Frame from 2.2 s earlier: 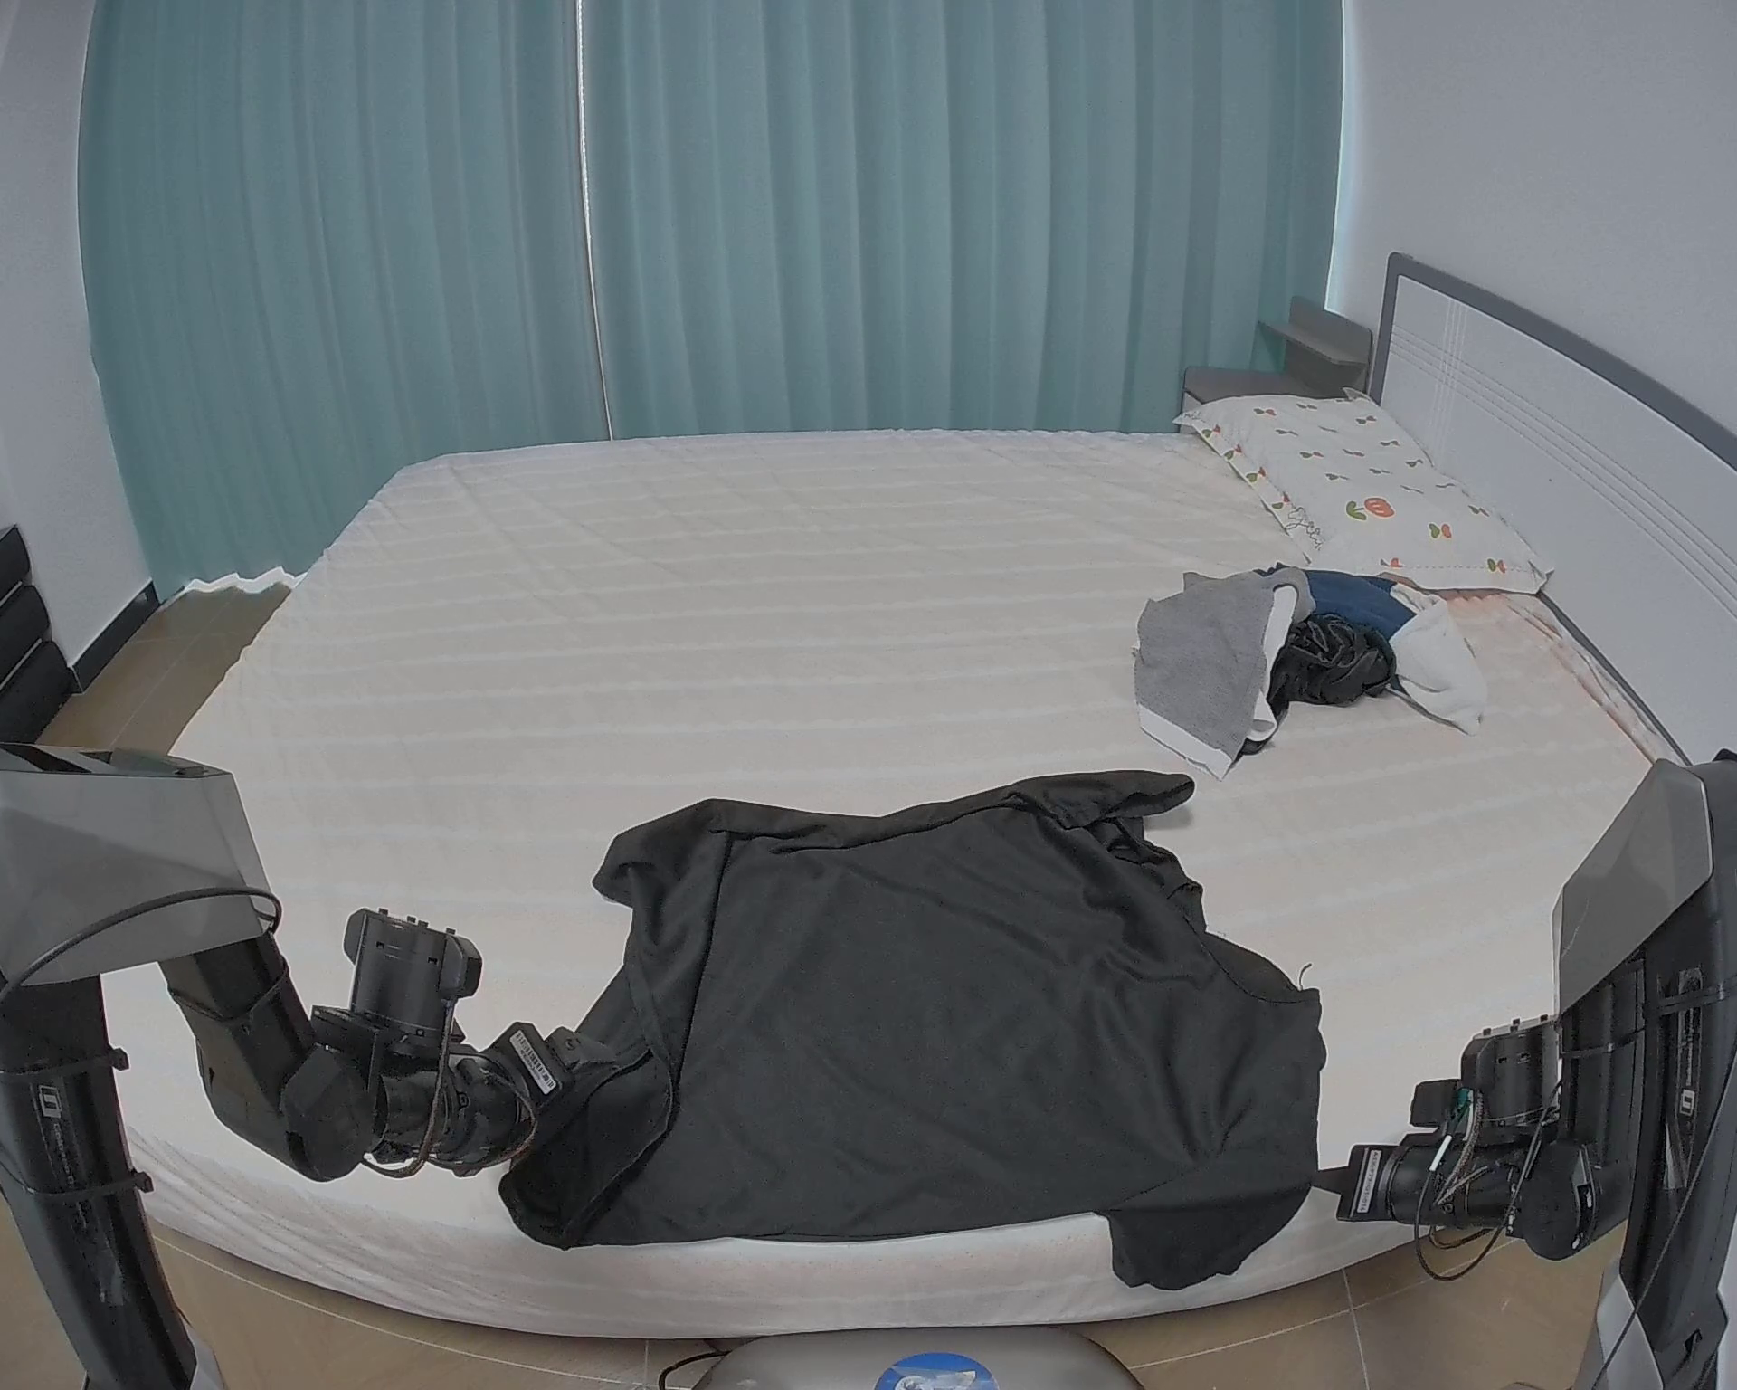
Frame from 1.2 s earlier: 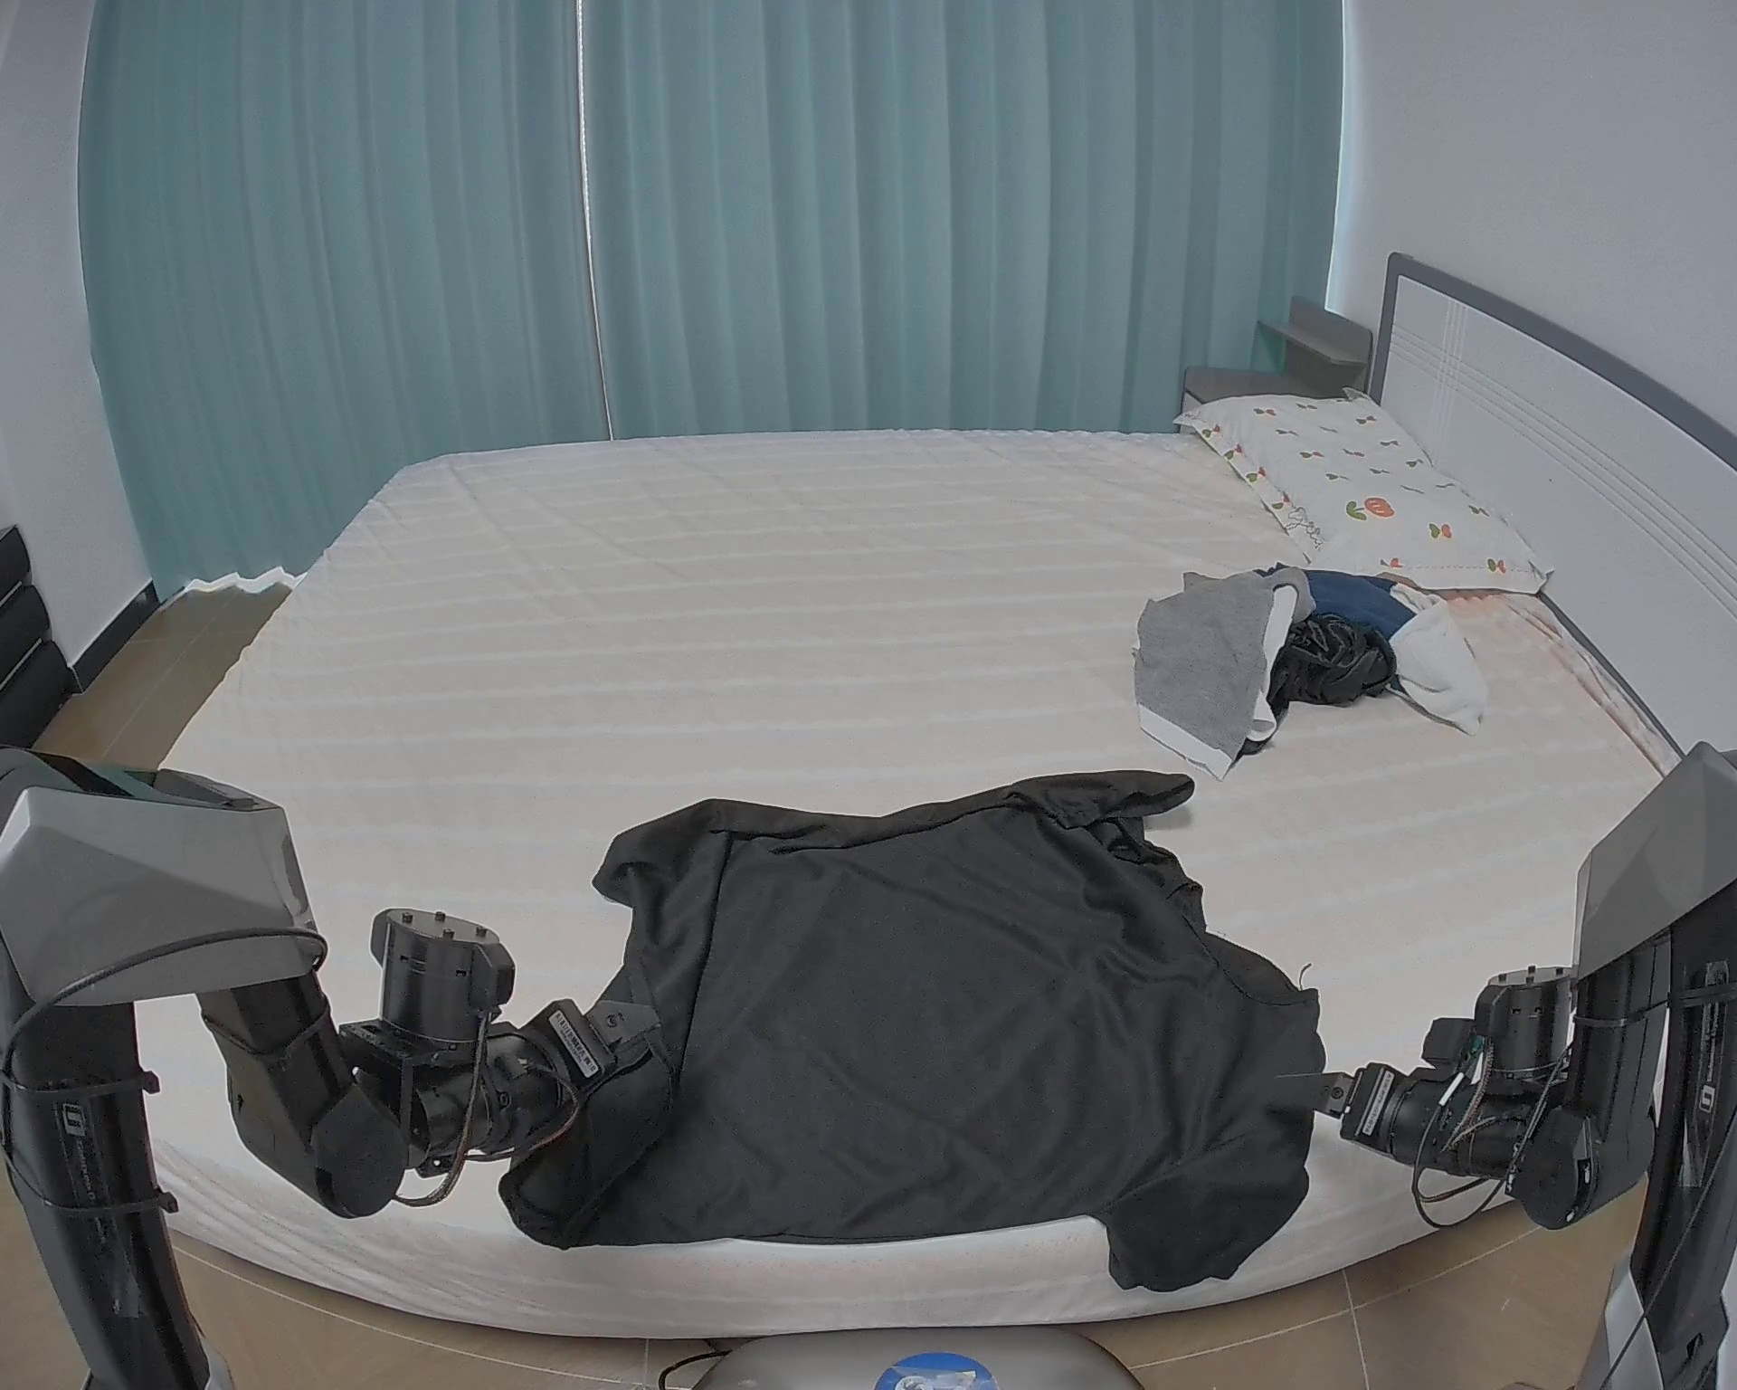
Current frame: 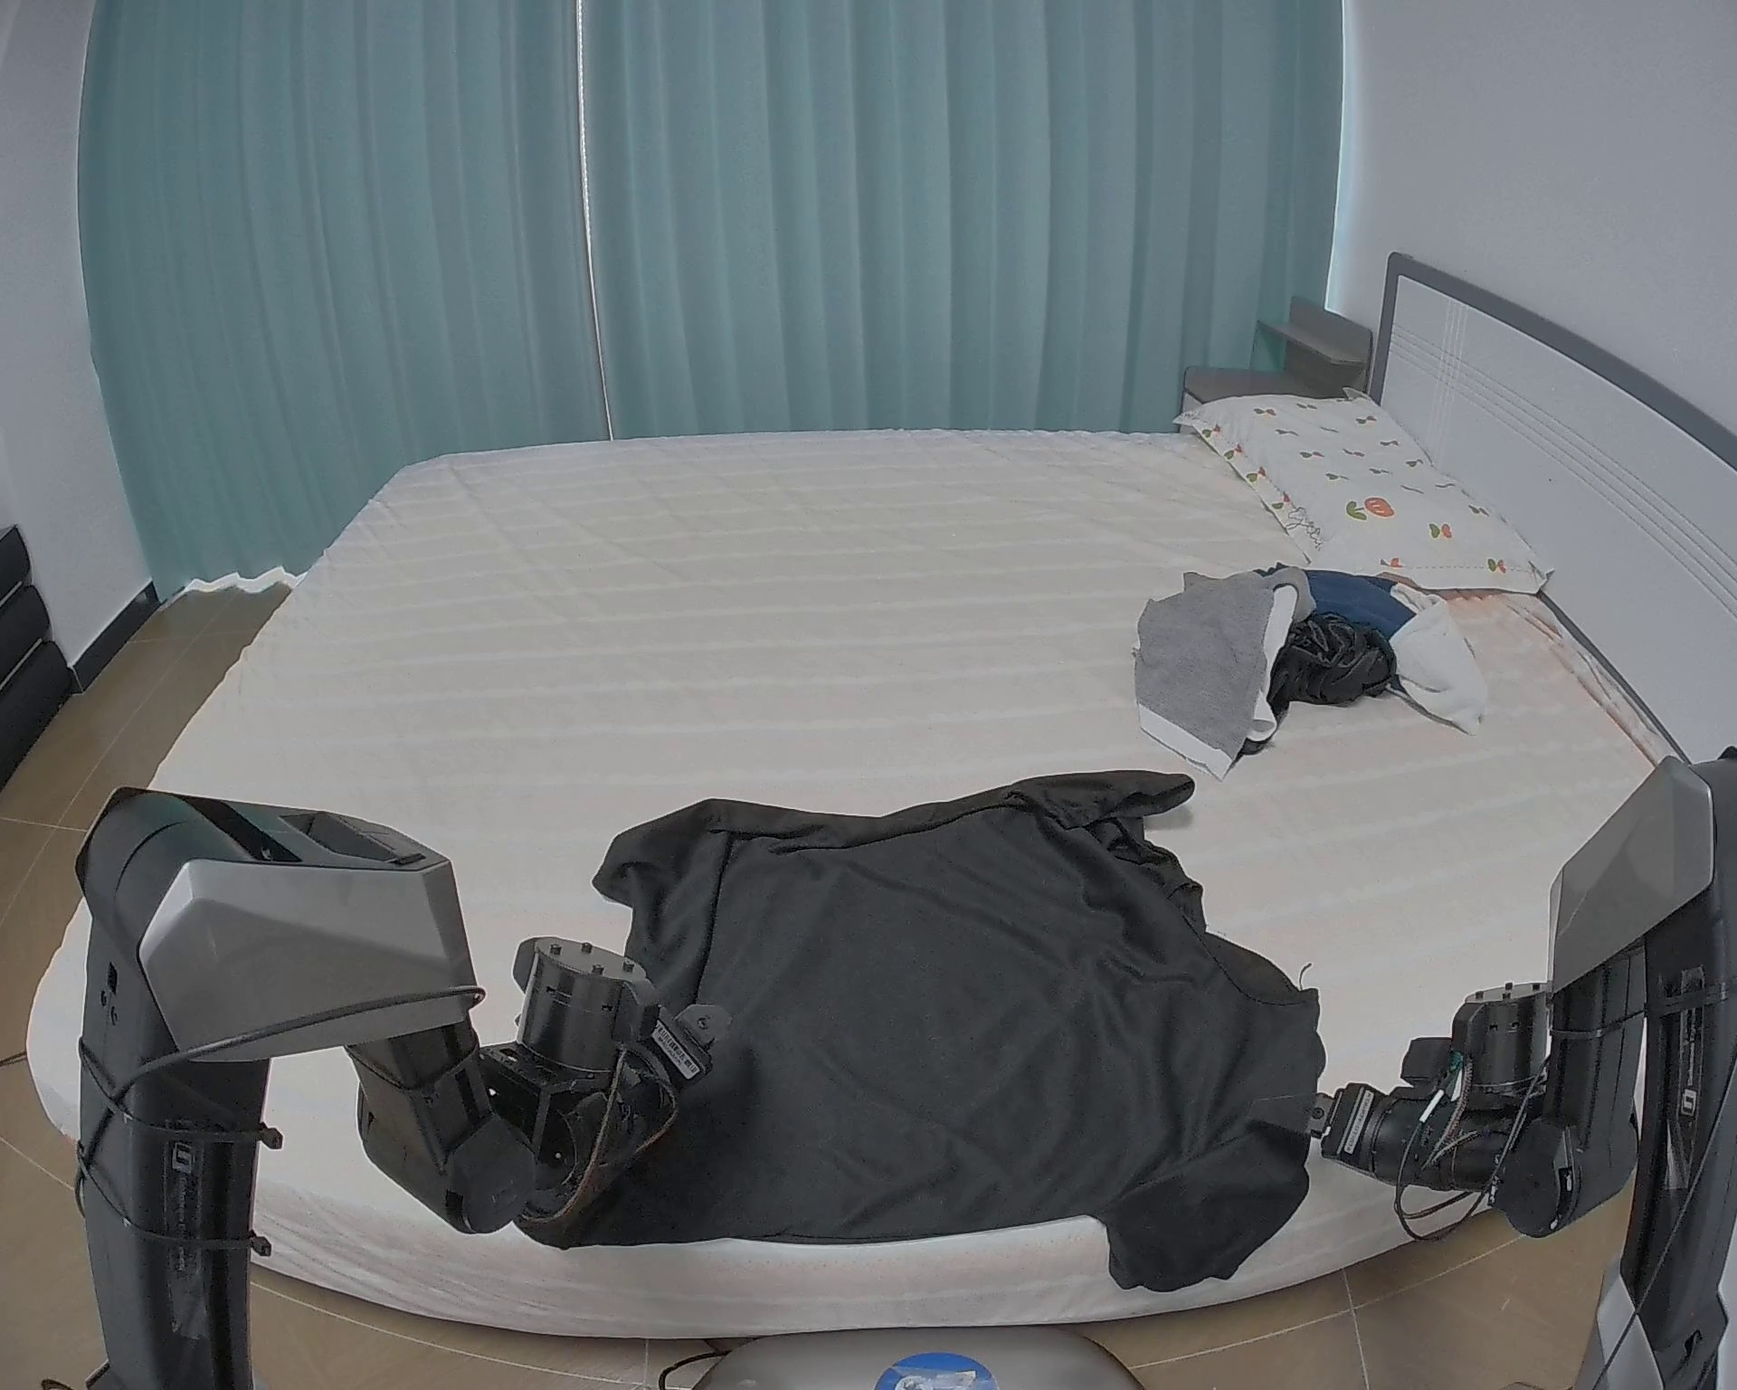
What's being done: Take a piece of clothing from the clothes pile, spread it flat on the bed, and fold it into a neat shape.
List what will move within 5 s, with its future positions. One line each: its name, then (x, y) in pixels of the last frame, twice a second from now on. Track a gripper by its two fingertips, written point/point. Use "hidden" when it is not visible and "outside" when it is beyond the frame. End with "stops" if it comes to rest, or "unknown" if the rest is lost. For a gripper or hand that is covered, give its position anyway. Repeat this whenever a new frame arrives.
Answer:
black T-shirt: (936, 1032) (933, 1032) (928, 1032) (928, 1039) (925, 1084) (900, 1093) (886, 1099) stops
robot's left gripper: (629, 1088)/(718, 1015) (532, 1063)/(610, 985) (461, 1045)/(527, 960) (477, 1033)/(540, 943) (495, 1041)/(560, 953) (503, 1052)/(569, 963) (491, 991)/(553, 899) (509, 926)/(575, 845) (520, 947)/(586, 869) (546, 891)/(549, 886) (526, 865)/(532, 858)
robot's right gripper: (1259, 1103)/(1329, 1135) (1261, 1107)/(1331, 1140) (1262, 1112)/(1332, 1144) (1273, 1082)/(1338, 1124) (1281, 1045)/(1341, 1095) (1281, 1045)/(1341, 1095) (1274, 1053)/(1335, 1103) (1270, 1052)/(1331, 1101) stops

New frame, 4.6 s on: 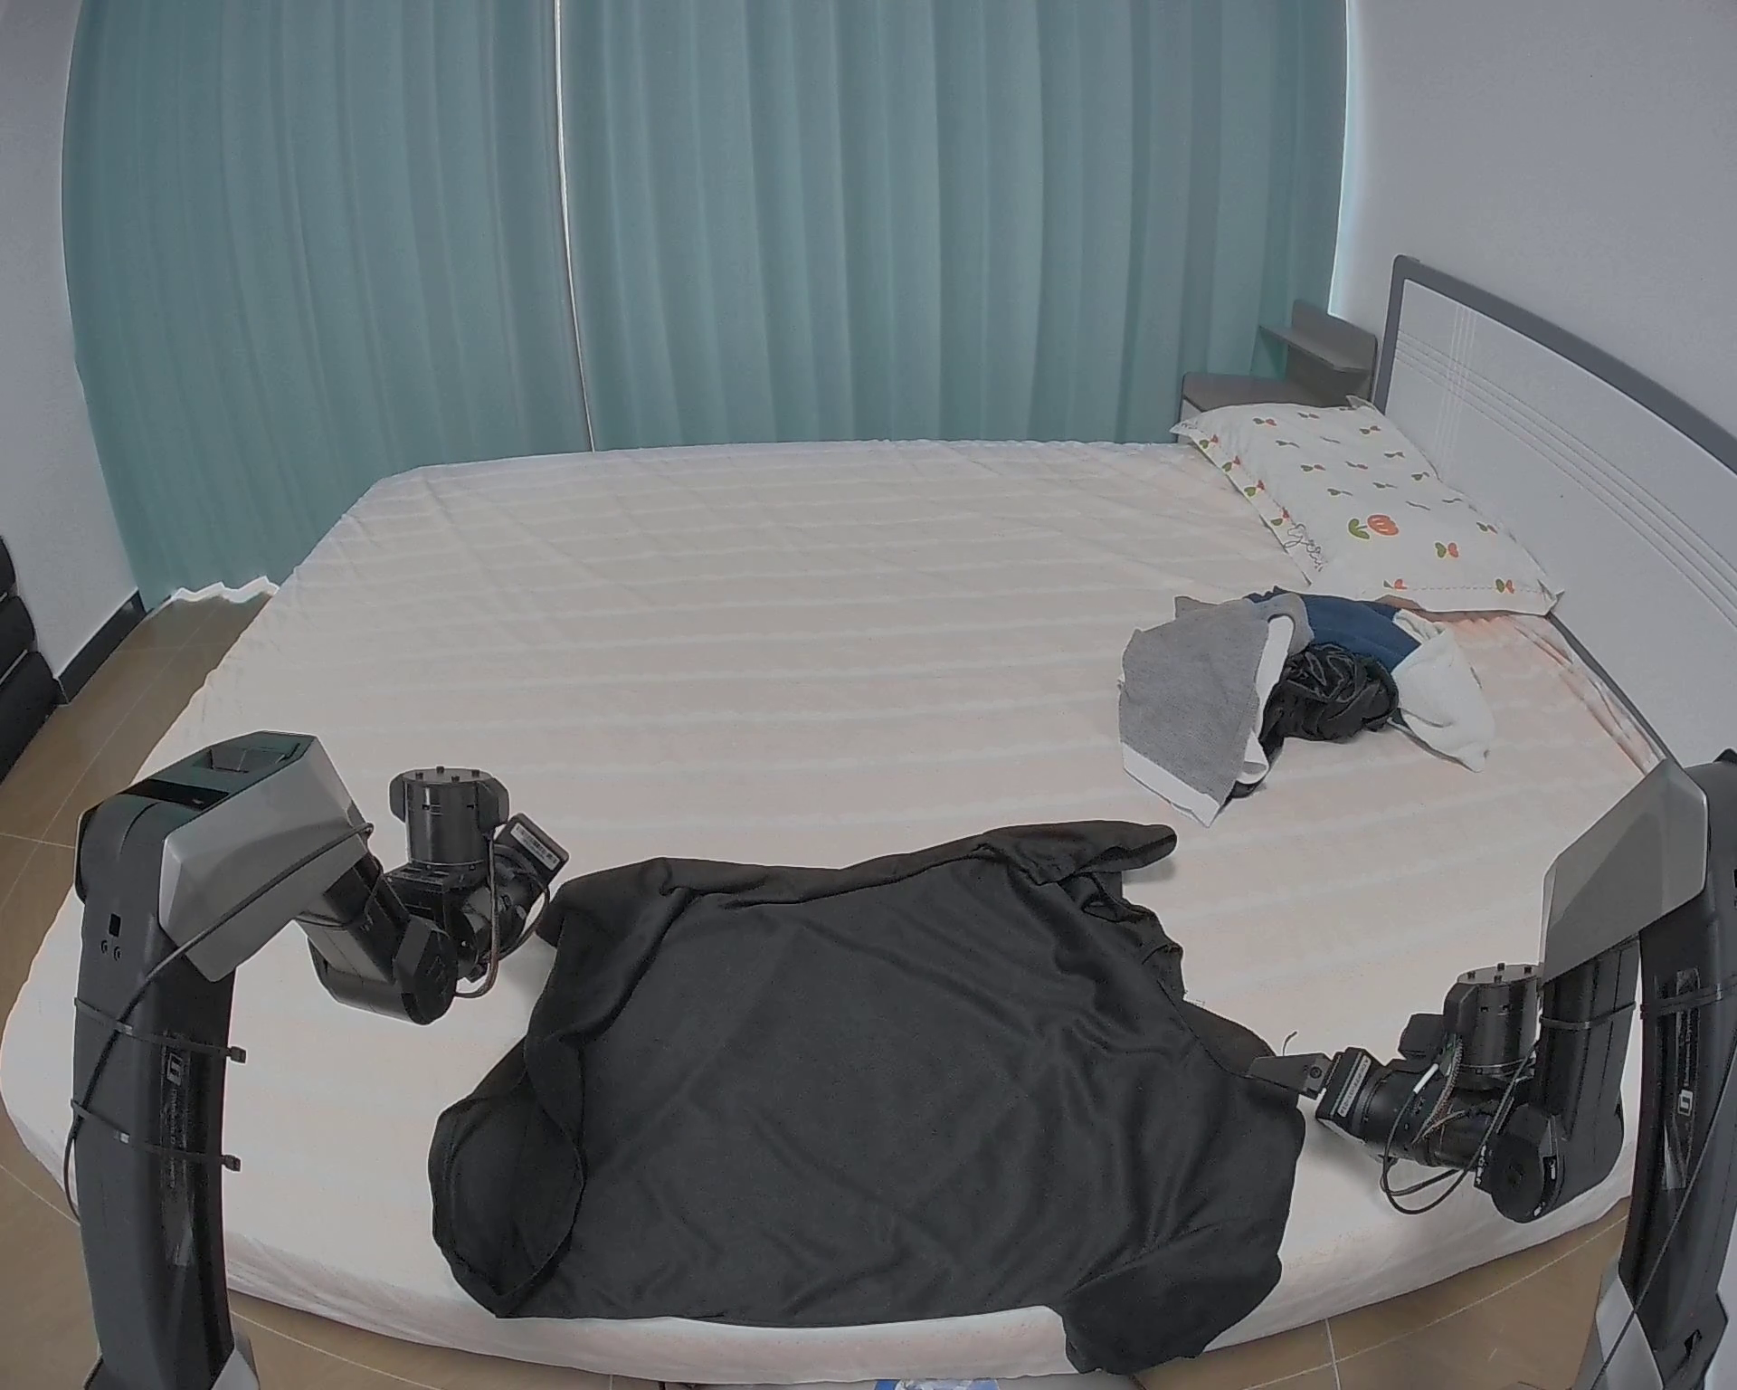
black T-shirt: (885, 1099) (885, 1099) (880, 1097) (876, 1095) (866, 1090) (863, 1090) (863, 1091) (863, 1091) (868, 1068) (874, 1037) (874, 1034)
robot's left gripper: (538, 863)/(541, 859) (518, 888)/(545, 855) (517, 941)/(588, 873) (545, 891)/(549, 887) (507, 838)/(511, 834) (501, 829)/(505, 825) (429, 868)/(491, 799) (438, 987)/(499, 908) (455, 1087)/(522, 1004) (472, 1097)/(551, 1026) (484, 1139)/(581, 1099)

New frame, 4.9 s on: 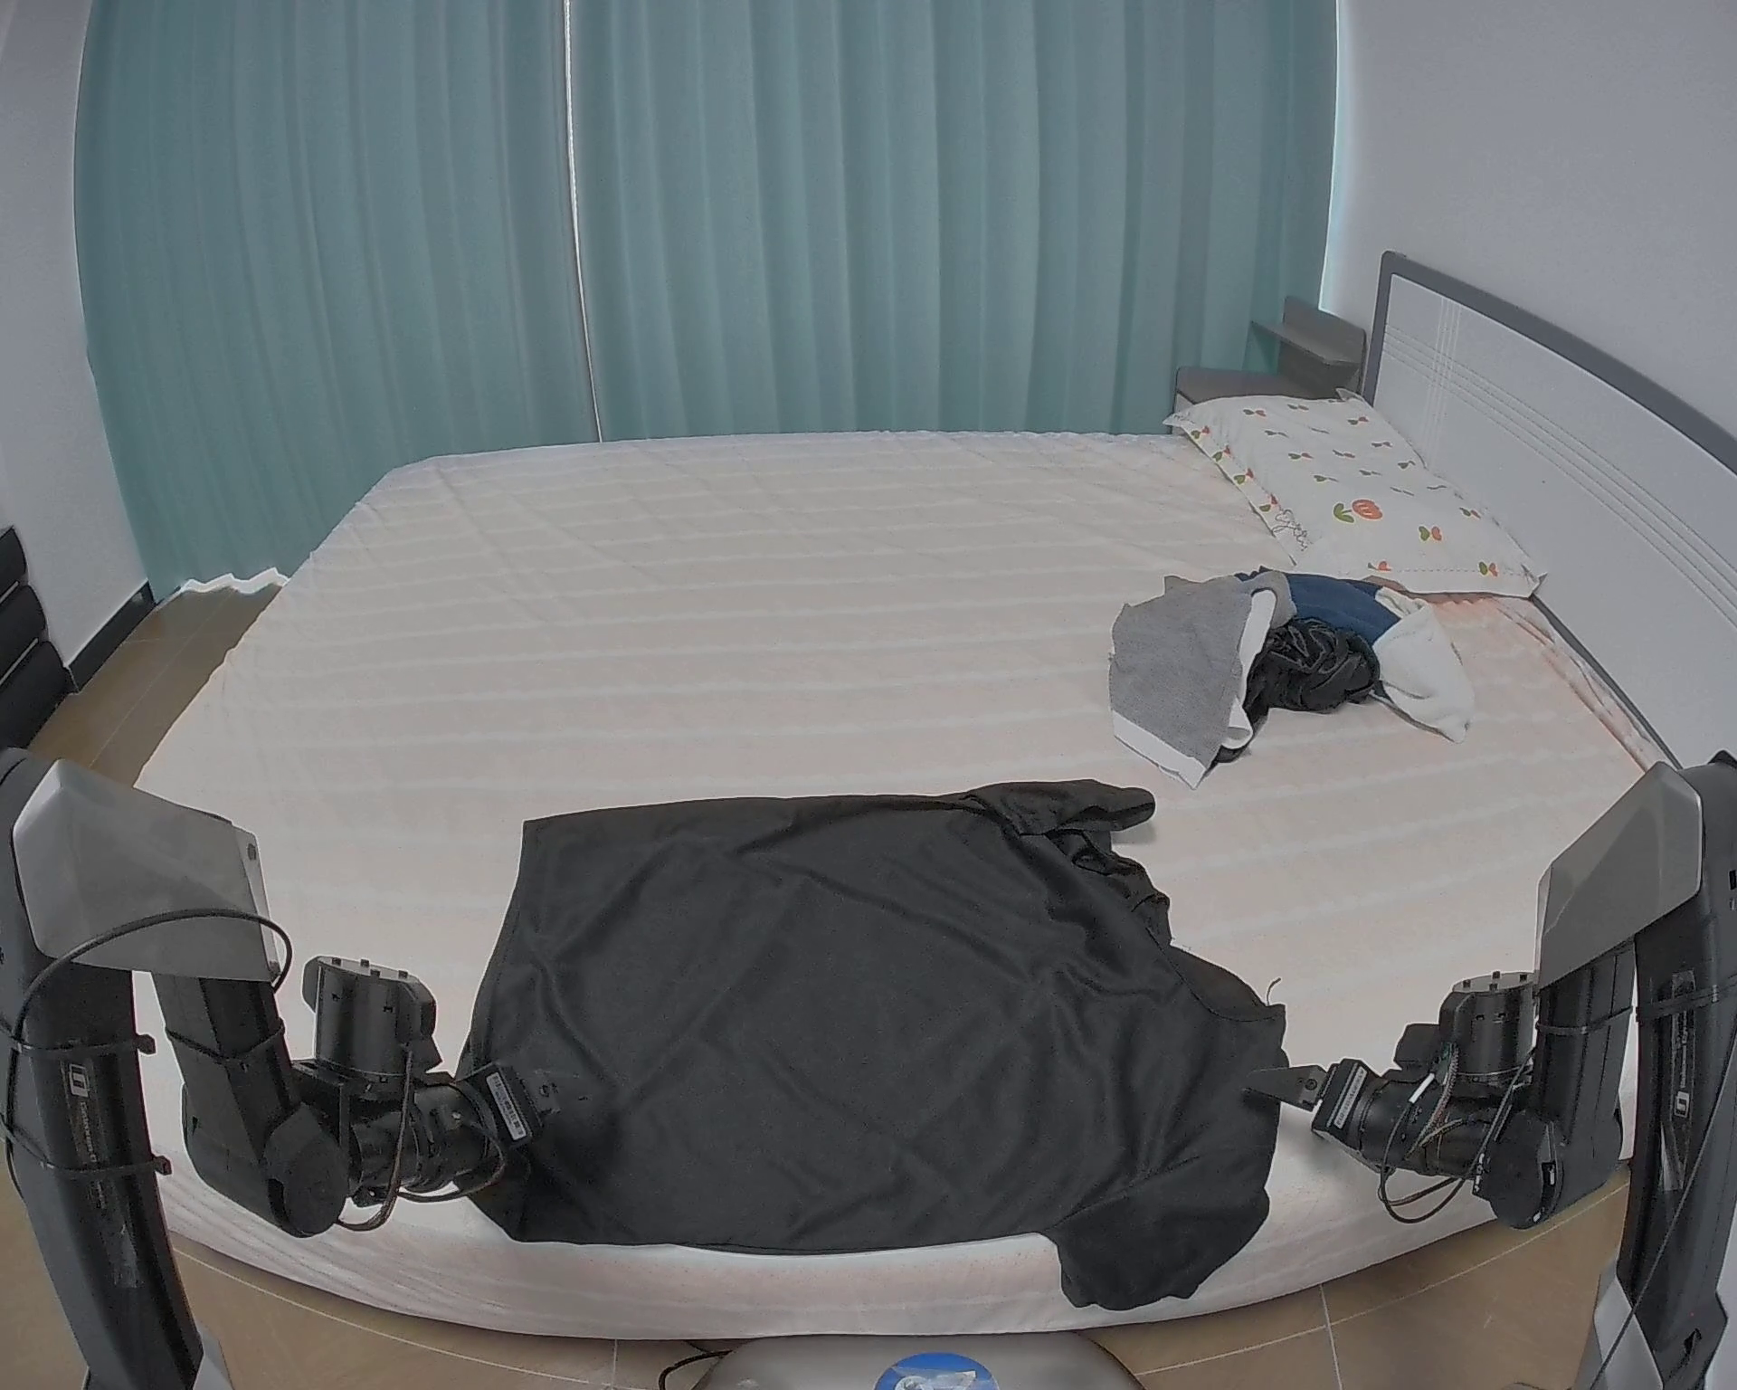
robot's left gripper: (485, 1128)/(579, 1084) (480, 1160)/(572, 1128) (459, 1176)/(465, 1175) (429, 1213)/(434, 1211) (393, 1210)/(398, 1209) (420, 1184)/(425, 1182) (429, 1168)/(496, 1126) (450, 1171)/(537, 1124) (474, 1189)/(480, 1187) (424, 1194)/(429, 1192) (426, 1196)/(431, 1195)
robot's right gripper: (1254, 1073)/(1317, 1118) (1254, 1073)/(1317, 1118) (1254, 1072)/(1318, 1118) (1251, 1103)/(1319, 1141) (1222, 1162)/(1301, 1178) (1202, 1166)/(1284, 1178) (1202, 1167)/(1283, 1179) (1202, 1166)/(1282, 1179) (1202, 1167)/(1282, 1179) (1205, 1180)/(1286, 1190) (1182, 1212)/(1270, 1203)

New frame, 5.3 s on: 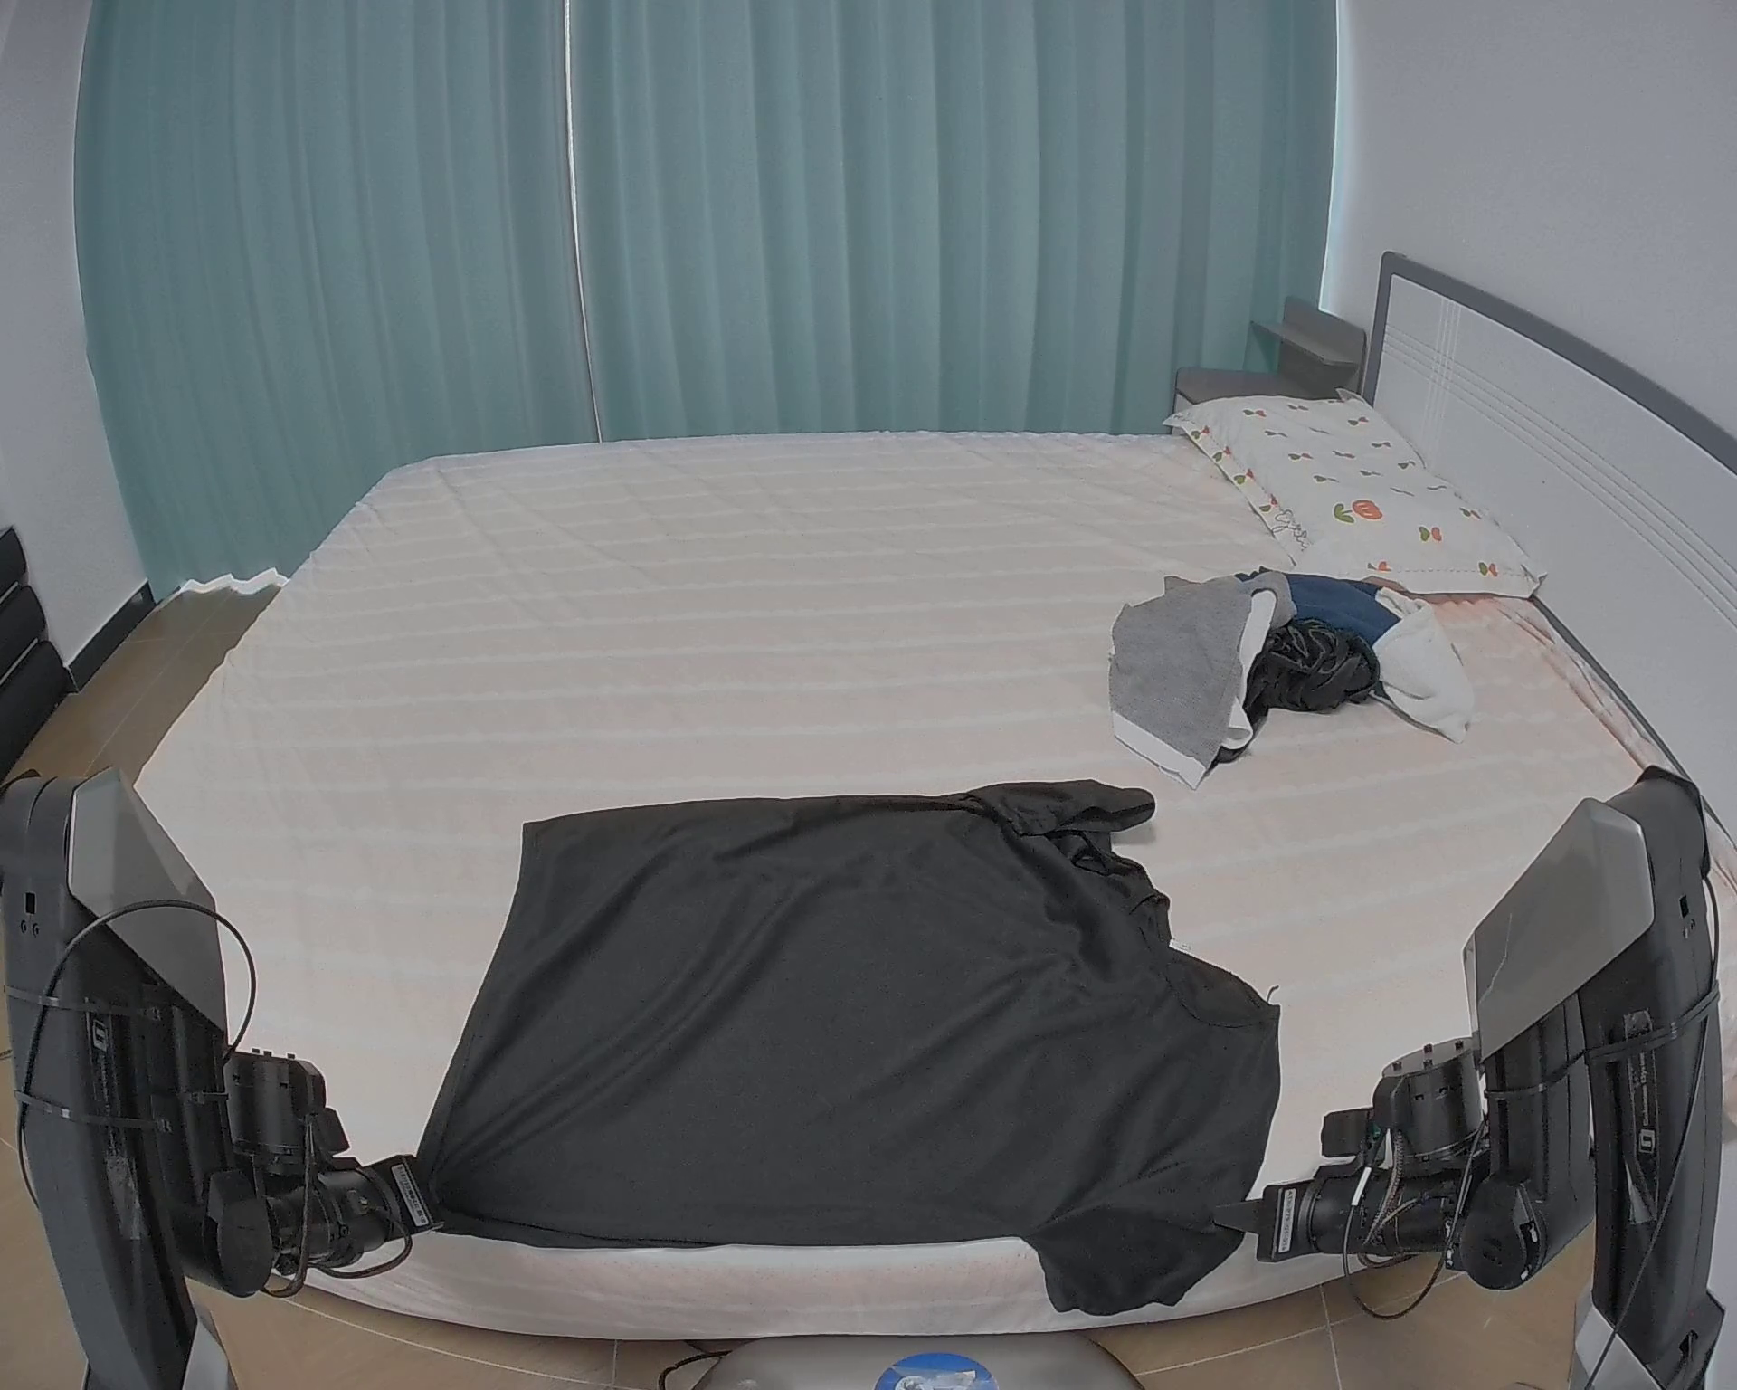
black T-shirt: (863, 1037) (863, 1047) (862, 1051) (861, 1053) (860, 1053) (876, 1054) (899, 1068) (900, 1098) (901, 1116) (902, 1113) (904, 1100)
robot's left gripper: (426, 1197)/(431, 1196) (429, 1214)/(434, 1212) (416, 1249)/(422, 1249) (371, 1236)/(469, 1224) (359, 1150)/(442, 1111) (348, 1127)/(426, 1083) (364, 1130)/(437, 1077) (408, 1137)/(476, 1073) (424, 1146)/(491, 1080) stops
robot's right gripper: (1223, 1205)/(1243, 1202) (1283, 1209)/(1288, 1208) (1296, 1230)/(1301, 1229) (1248, 1197)/(1332, 1186) (1270, 1126)/(1344, 1139) (1274, 1100)/(1345, 1120) (1280, 1042)/(1344, 1082) (1202, 911)/(1272, 964) (1144, 832)/(1216, 894) (1163, 811)/(1183, 828) (1167, 700)/(1170, 704)

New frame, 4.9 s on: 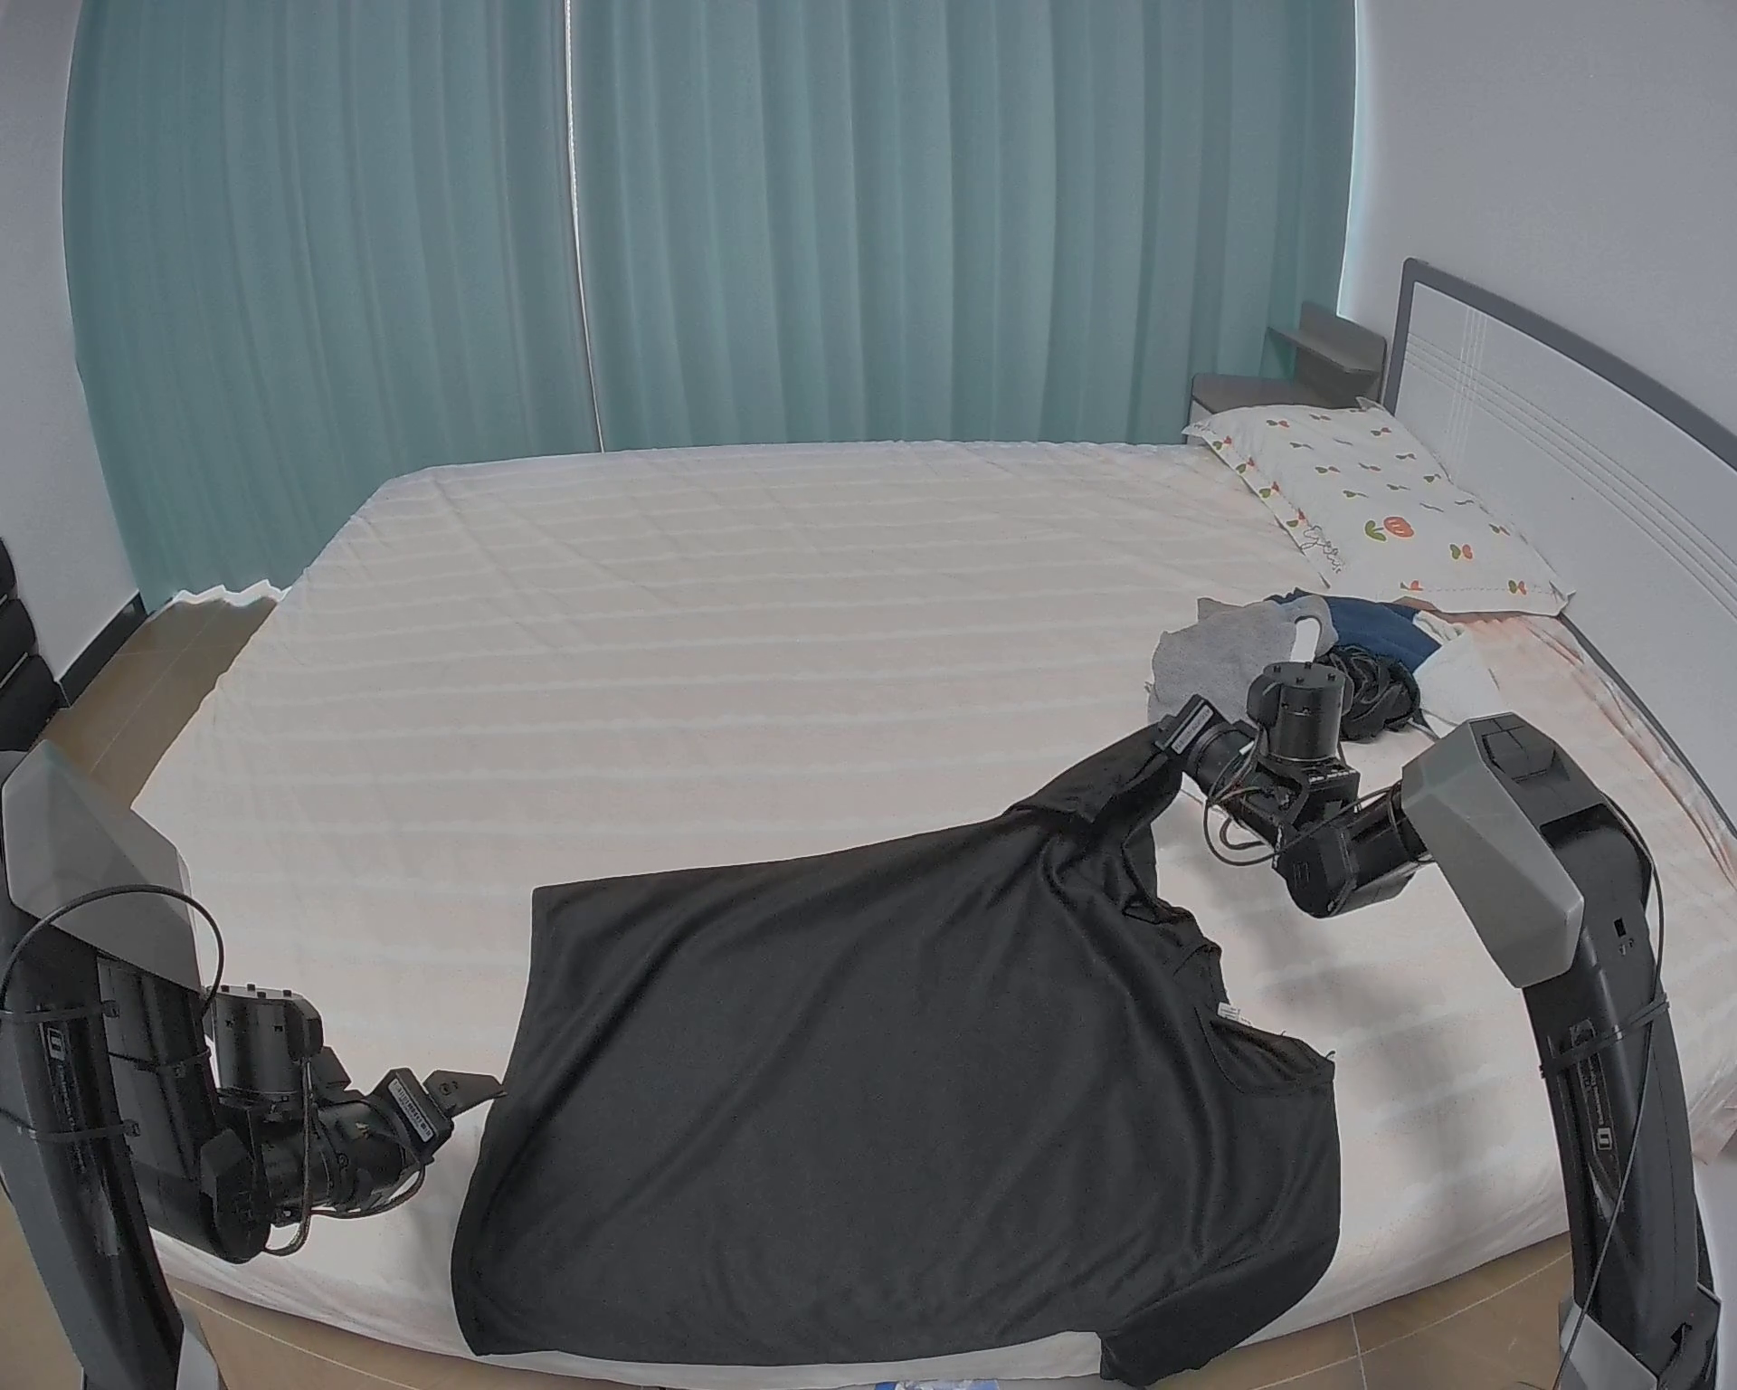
robot's right gripper: (1171, 715)/(1174, 718) (1127, 673)/(1190, 732) (1127, 773)/(1200, 817) (1158, 821)/(1178, 831) (1190, 768)/(1197, 772) (1126, 802)/(1199, 842) (1166, 829)/(1170, 831) (1177, 784)/(1181, 786) (1164, 767)/(1234, 802) (1180, 843)/(1245, 880) (1188, 872)/(1243, 904)

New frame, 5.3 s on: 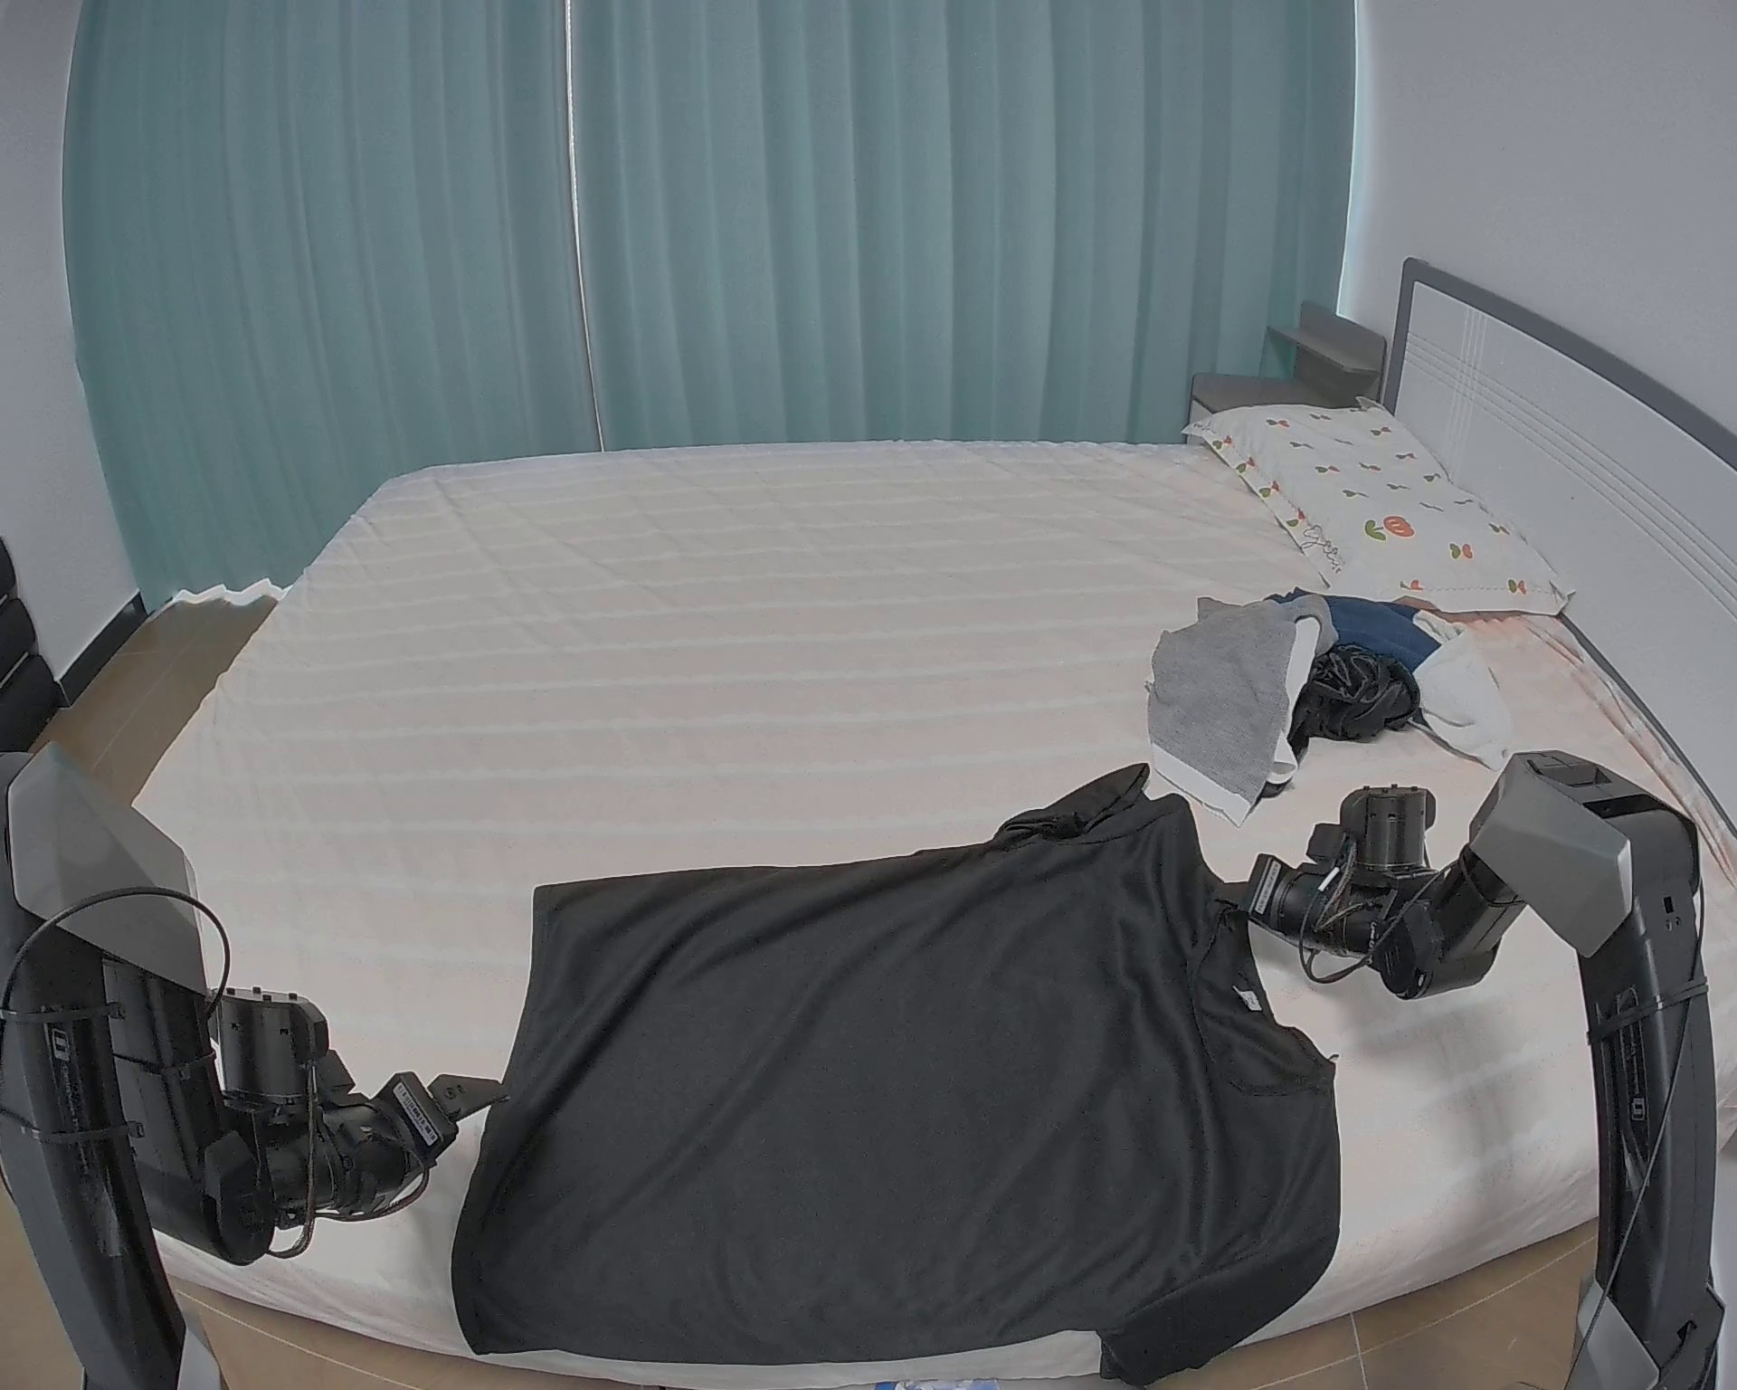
black T-shirt: (909, 1099) (915, 1097) (915, 1097) (914, 1074) (911, 1034) (887, 1026) (860, 1032) stops
robot's left gripper: (431, 1154)/(499, 1089) (431, 1154)/(499, 1089) (432, 1155)/(501, 1090) (444, 1164)/(511, 1095) (454, 1177)/(524, 1109) (463, 1176)/(535, 1111) (406, 1182)/(493, 1148) (400, 1216)/(491, 1194) (418, 1223)/(511, 1202) (437, 1187)/(442, 1185) (420, 1164)/(424, 1162)
robot's right gripper: (1227, 882)/(1230, 884) (1265, 863)/(1268, 865) (1241, 847)/(1302, 888) (1278, 908)/(1340, 966) (1314, 924)/(1364, 994) (1301, 973)/(1350, 1042) (1299, 978)/(1349, 1047) (1299, 980)/(1349, 1049) (1297, 980)/(1347, 1049) (1289, 1010)/(1346, 1070) (1263, 1071)/(1328, 1107)

